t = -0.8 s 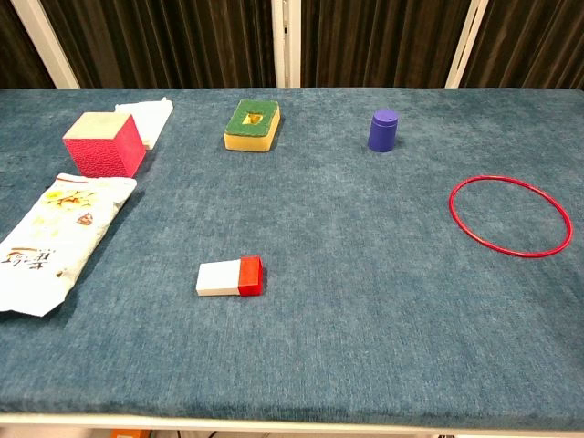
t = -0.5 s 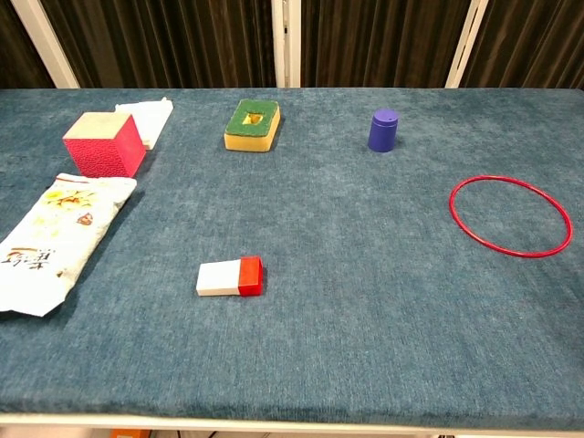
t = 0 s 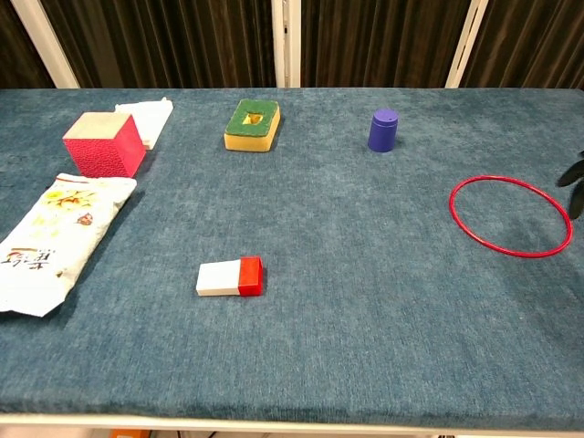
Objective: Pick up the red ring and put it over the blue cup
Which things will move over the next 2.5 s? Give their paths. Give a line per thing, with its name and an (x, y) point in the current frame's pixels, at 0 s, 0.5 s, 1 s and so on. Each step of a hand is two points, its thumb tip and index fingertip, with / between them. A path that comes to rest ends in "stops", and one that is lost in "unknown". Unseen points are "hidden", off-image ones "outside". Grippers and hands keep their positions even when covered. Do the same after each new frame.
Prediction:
red ring: (511, 216) (511, 216) (512, 218) (520, 179) (488, 126) (433, 98)
robot hand: (582, 243)/(573, 217) (552, 266)/(531, 245) (540, 262)/(535, 255) (547, 236)/(543, 229) (518, 182)/(514, 176) (464, 146)/(459, 141)

